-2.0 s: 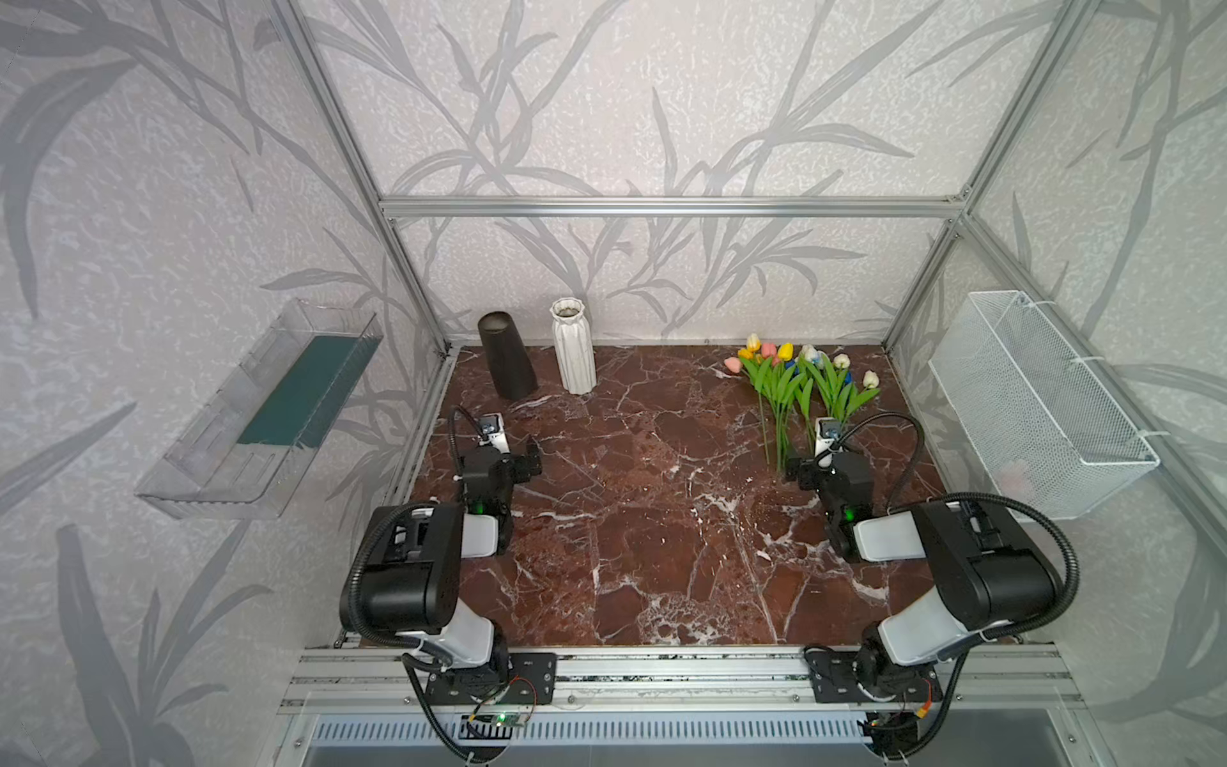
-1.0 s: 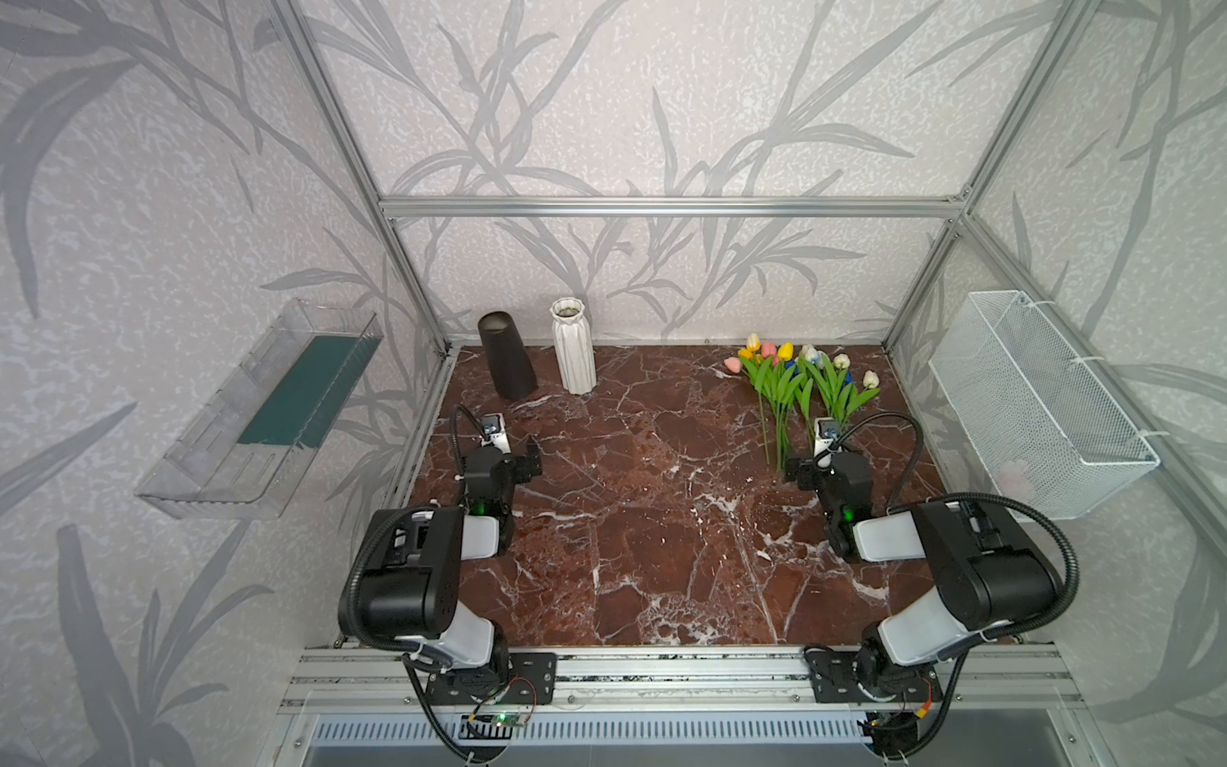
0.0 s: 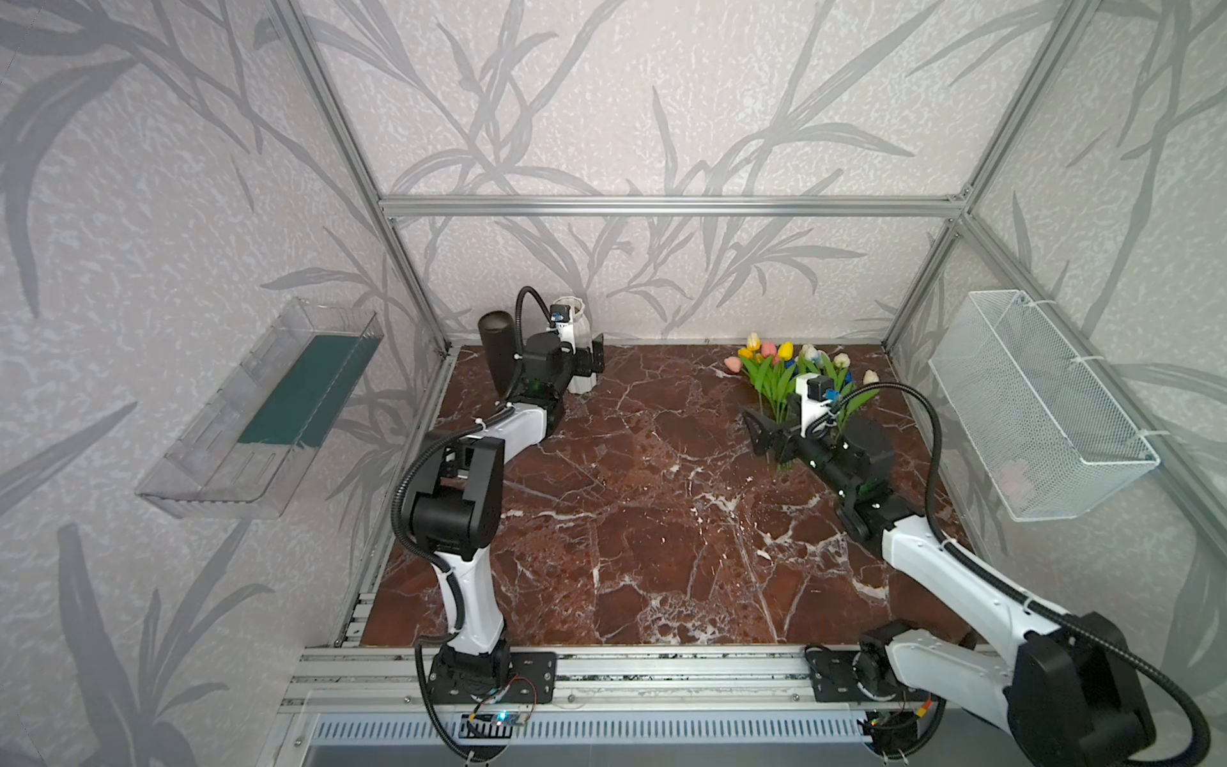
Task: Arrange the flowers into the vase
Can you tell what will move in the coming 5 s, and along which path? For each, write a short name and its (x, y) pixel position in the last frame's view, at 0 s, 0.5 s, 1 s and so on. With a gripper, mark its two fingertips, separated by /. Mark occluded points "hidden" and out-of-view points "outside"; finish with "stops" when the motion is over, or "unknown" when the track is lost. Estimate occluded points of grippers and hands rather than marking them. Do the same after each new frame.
white ribbed vase: (573, 347) (569, 341) (569, 339) (566, 336) (567, 340) (616, 384) (679, 436) stops
left gripper: (573, 339)/(602, 341) (558, 339)/(592, 341) (556, 339)/(591, 341) (552, 336)/(583, 336) (554, 340)/(585, 340) (602, 380)/(635, 386) (664, 426)/(700, 442) (665, 429)/(702, 446) (662, 431)/(698, 448) (641, 439)/(682, 457) (618, 454)/(663, 477)
right gripper: (754, 443)/(746, 412) (765, 453)/(754, 418) (763, 456)/(748, 422) (765, 474)/(746, 435) (768, 473)/(749, 434) (768, 463)/(753, 426) (767, 450)/(758, 415) (765, 445)/(761, 412) (767, 443)/(763, 412) (771, 427)/(769, 398) (771, 409)/(773, 386)

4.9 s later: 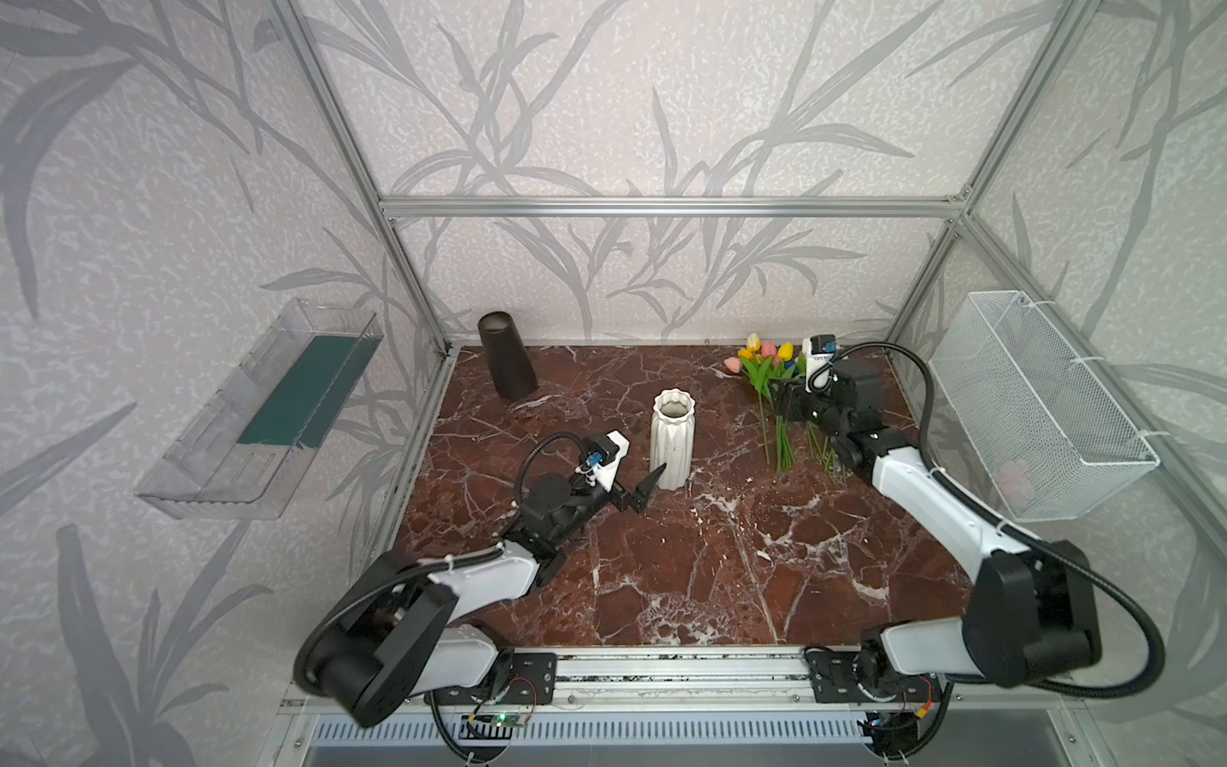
cream tulip: (761, 397) (761, 397) (761, 397) (761, 397) (761, 397) (762, 393) (754, 362) (733, 328) (719, 322) (702, 328) (666, 371)
left gripper: (621, 447)/(665, 466) (608, 483)/(652, 520) (610, 485)/(654, 523) (619, 483)/(660, 525) stops
right gripper: (774, 410)/(774, 383) (755, 405)/(769, 397) (754, 410)/(771, 407) (754, 407)/(769, 405) (756, 408)/(766, 406) (758, 407)/(766, 405) (755, 393)/(761, 388) (722, 374)/(723, 367) (691, 366)/(691, 358) (678, 367)/(680, 361) (661, 398)/(664, 391)

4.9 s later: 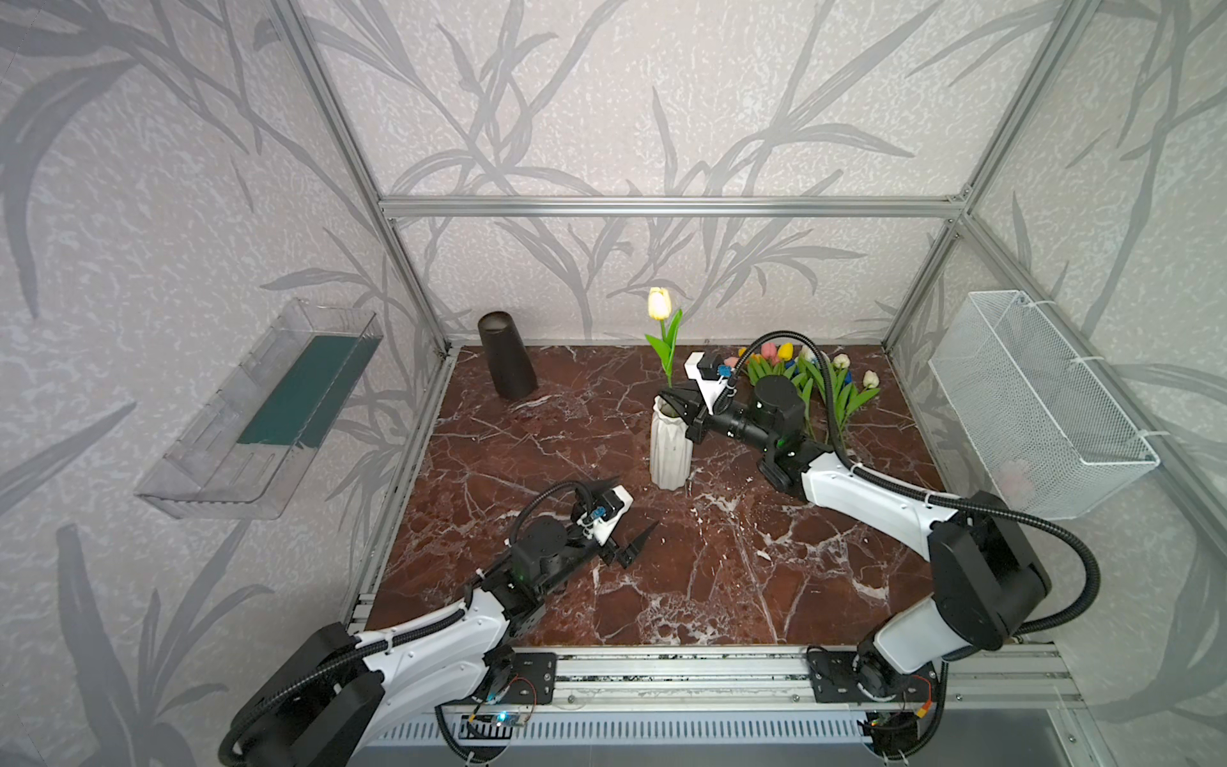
cream tulip: (665, 364) (667, 412) stops
yellow tulip: (782, 403) (782, 403) (782, 403) (782, 403) (782, 403) (782, 403) (782, 403) (784, 400) (787, 391) (768, 367) (740, 326)
left gripper: (619, 479)/(660, 522) (619, 479)/(660, 523) (619, 478)/(660, 519) (618, 466)/(663, 501) (634, 466)/(677, 499) (644, 469)/(687, 500) (643, 475)/(687, 507) stops
right gripper: (661, 397)/(663, 391) (660, 407)/(667, 389) (679, 412)/(691, 386) (750, 404)/(751, 374) (789, 417)/(794, 396) (783, 414)/(795, 406) (776, 410)/(786, 407) (778, 408)/(784, 405) (785, 403)/(789, 398) (766, 391)/(769, 385) (730, 360)/(732, 354)

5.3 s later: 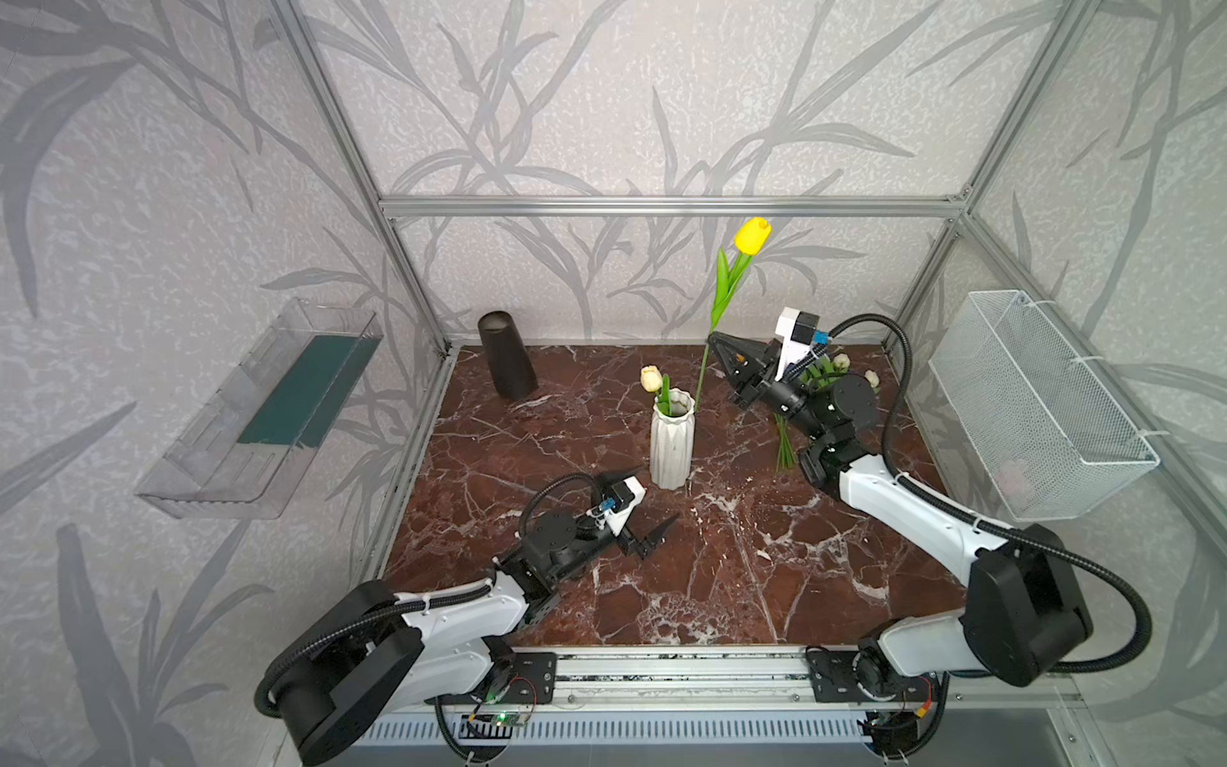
yellow tulip: (727, 301) (703, 323) (684, 348) (681, 372) (678, 397) stops
right gripper: (709, 339)/(711, 334) (693, 356)/(695, 350) (683, 374)/(686, 367) (697, 383)/(704, 368) (710, 391)/(722, 369) (750, 397)/(764, 378) (792, 405)/(806, 394) (779, 414)/(792, 409) (777, 415)/(788, 412) (778, 414)/(784, 410) (790, 403)/(796, 397)

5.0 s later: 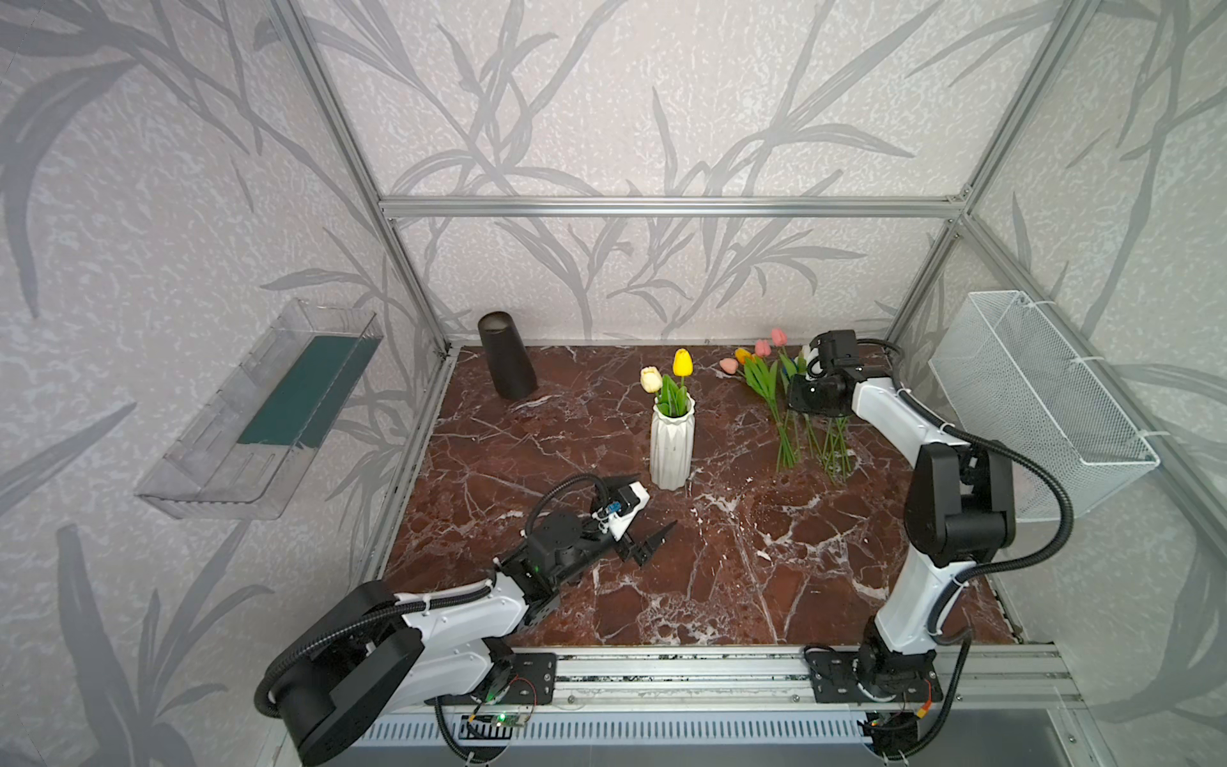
pink tulip: (794, 389) (811, 343) (755, 311) (712, 314) (706, 317) (686, 347) (678, 371) (679, 398) (679, 412) stops
right gripper: (790, 403)/(796, 397) (809, 382)/(813, 374) (742, 356)/(745, 351) (701, 360)/(704, 354) (694, 356)/(698, 350) (683, 380)/(687, 375) (681, 400)/(684, 394) (685, 412)/(692, 399) (688, 419)/(699, 402) (705, 397)/(716, 378) (709, 411)/(721, 394)

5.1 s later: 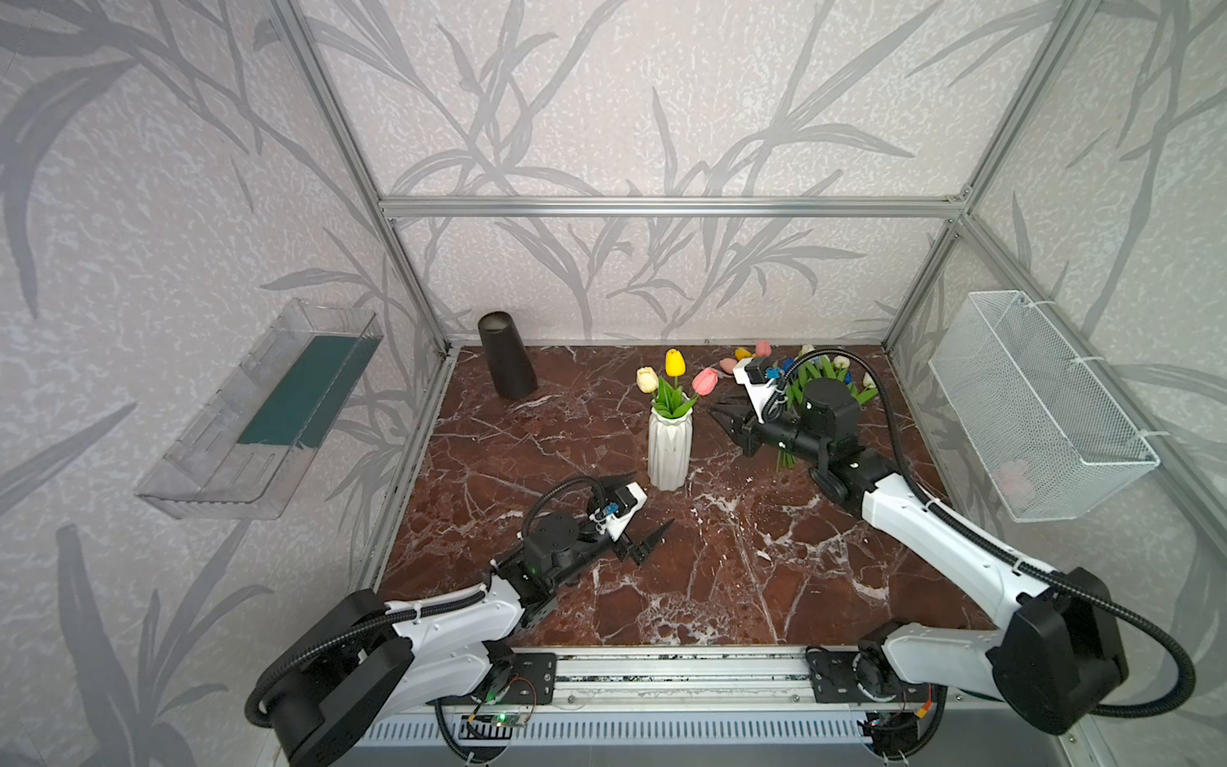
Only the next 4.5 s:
white tulip: (849, 414) (849, 414) (849, 414) (849, 414) (849, 414) (849, 414) (849, 414) (849, 414) (847, 414) (854, 379)
right gripper: (709, 414)/(721, 397) (688, 395)/(702, 384) (691, 400)/(707, 390) (701, 412)/(720, 402) (732, 418)/(751, 407) (805, 410)/(818, 396) (812, 414)/(827, 408) (820, 422)/(832, 418) (826, 425)/(834, 423) (838, 412)/(845, 406)

